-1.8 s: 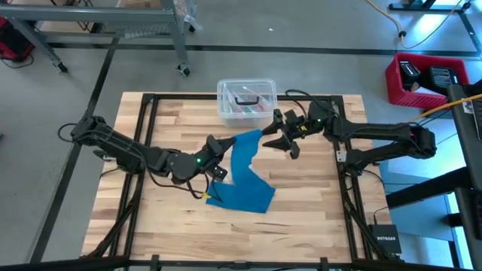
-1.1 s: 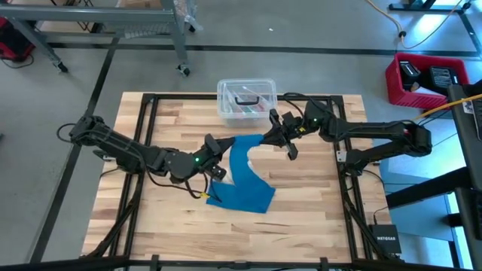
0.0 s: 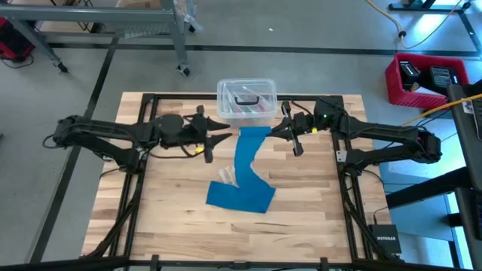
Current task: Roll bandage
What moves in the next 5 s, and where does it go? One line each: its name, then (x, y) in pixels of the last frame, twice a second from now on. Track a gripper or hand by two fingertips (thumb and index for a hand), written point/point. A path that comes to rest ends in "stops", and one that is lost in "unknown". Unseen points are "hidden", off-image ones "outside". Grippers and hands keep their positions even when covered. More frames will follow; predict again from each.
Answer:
blue bandage: (245, 175) (244, 176) (244, 176) (244, 175) (243, 175) (243, 174) (243, 173) (243, 168) (243, 161) (242, 158) (242, 157)
robot's left gripper: (230, 128)/(232, 135) (235, 126)/(236, 132) (237, 126)/(239, 132) (233, 123)/(234, 130) (234, 124)/(235, 130) (237, 125)/(239, 132) (238, 129)/(238, 130) (227, 119)/(227, 119) (224, 113)/(224, 113) stops
robot's right gripper: (266, 134)/(266, 134) (263, 135)/(263, 135) (262, 135)/(262, 134) (261, 132)/(261, 131) (261, 133)/(261, 133) (261, 134)/(261, 133) (261, 133)/(260, 128) (278, 129)/(279, 116) (260, 145)/(258, 135) (253, 147)/(251, 139) (247, 154)/(244, 146)

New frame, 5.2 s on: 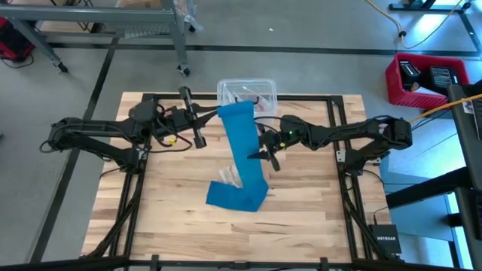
blue bandage: (242, 157) (239, 152) (236, 148) (233, 144) (234, 145) (234, 145) (235, 146) (237, 143) (245, 154) (253, 171) (254, 175)
robot's left gripper: (222, 109)/(222, 109) (221, 103)/(221, 103) (219, 94)/(219, 94) (220, 95)/(220, 96) (216, 104)/(217, 104) (207, 102)/(208, 102) (211, 103)/(211, 104) (213, 97)/(213, 97) (223, 112)/(223, 113) (235, 148)/(235, 148) (230, 163)/(230, 163)
robot's right gripper: (247, 157)/(245, 153) (245, 152)/(244, 147) (243, 127)/(246, 118) (243, 132)/(245, 120) (249, 142)/(249, 130) (248, 140)/(248, 128) (238, 149)/(237, 144) (251, 181)/(250, 181) (257, 185)/(257, 185) (263, 174)/(263, 174) (266, 168)/(266, 168)

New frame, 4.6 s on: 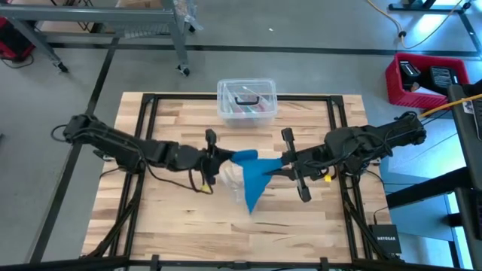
wheeled workbench: (98, 23) (98, 23) (98, 23) (98, 23) (98, 23) (98, 23) (98, 23) (98, 23) (98, 23) (98, 21) (89, 16)
robot's left gripper: (234, 153)/(234, 153) (230, 163)/(230, 163) (230, 149)/(230, 149) (232, 144)/(232, 144) (233, 145)/(233, 145) (234, 147)/(234, 147) (235, 148)/(235, 148) (235, 145)/(235, 145) (235, 143)/(235, 143) (236, 146)/(236, 147) (234, 143)/(234, 143)
robot's right gripper: (263, 174)/(263, 174) (267, 170)/(267, 170) (268, 195)/(267, 193) (284, 197)/(281, 181) (270, 176)/(270, 162) (263, 177)/(262, 164) (268, 172)/(268, 158) (259, 176)/(258, 166) (257, 179)/(257, 174) (257, 180)/(257, 179) (256, 183)/(256, 183)

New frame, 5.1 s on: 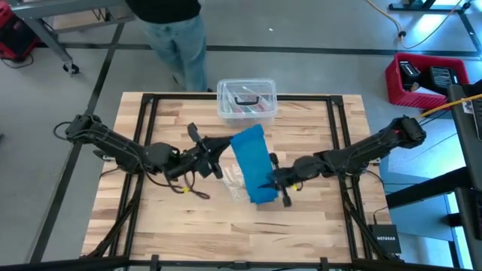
blue bandage: (255, 163) (257, 173) (259, 183) (260, 191) (259, 193) (258, 195) (257, 188) (257, 176) (253, 176) (253, 179) (252, 181)
wheeled workbench: (87, 15) (83, 14) (79, 12) (75, 11) (73, 11) (71, 11) stops
robot's left gripper: (233, 138)/(233, 138) (230, 135)/(230, 135) (233, 149)/(233, 149) (236, 172)/(236, 172) (232, 204)/(232, 204) (232, 221)/(232, 221) (228, 206)/(228, 206) (234, 196)/(234, 196) (234, 181)/(234, 181) (236, 183)/(236, 183) (233, 173)/(233, 173)
robot's right gripper: (256, 187)/(256, 187) (267, 209)/(267, 209) (268, 204)/(268, 204) (264, 188)/(264, 188) (252, 145)/(252, 145) (247, 148)/(247, 148) (261, 157)/(260, 146) (254, 154)/(252, 137) (277, 157)/(275, 137) (285, 178)/(286, 157) (270, 186)/(273, 167)

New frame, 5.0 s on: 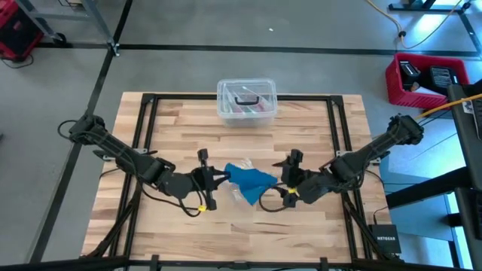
blue bandage: (252, 181) (264, 183) (270, 184) (268, 184) (266, 185) (268, 188) (268, 189) (266, 186) (265, 182) stops
wheeled workbench: (68, 11) (67, 12) (66, 17) (65, 25) (62, 35) (54, 50) (48, 70) (43, 105) (38, 142) (32, 177) (32, 214)
human hand: outside outside outside outside outside outside outside outside (66, 22)/(72, 30) (32, 81)/(39, 89) (11, 139)/(20, 147)
robot's left gripper: (233, 173)/(233, 173) (233, 173)/(233, 174) (233, 174)/(233, 175) (236, 168)/(237, 169) (238, 161)/(238, 162) (239, 165)/(240, 166) (234, 171)/(234, 171) (239, 166)/(239, 167) (240, 160)/(240, 160) (241, 153)/(241, 154) (241, 154)/(241, 155)
robot's right gripper: (270, 186)/(273, 167) (281, 178)/(281, 177) (303, 191)/(305, 182) (279, 188)/(283, 171) (261, 185)/(264, 171) (261, 175)/(262, 171) (275, 173)/(275, 172) (263, 191)/(263, 178) (277, 179)/(281, 160) (252, 197)/(255, 178) (242, 170)/(247, 158)

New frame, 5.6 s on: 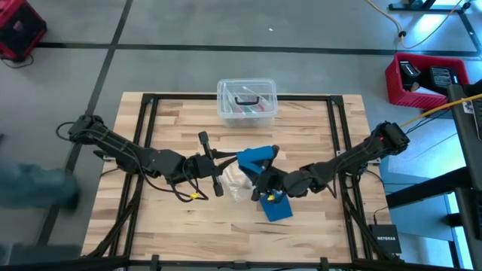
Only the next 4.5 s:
robot's right gripper: (239, 165)/(242, 158) (238, 162)/(245, 148) (237, 154)/(238, 153) (226, 176)/(228, 169) (231, 188)/(234, 171) (241, 196)/(242, 178) (241, 187)/(243, 168) (259, 192)/(260, 173) (271, 183)/(277, 168) (259, 189)/(263, 174)

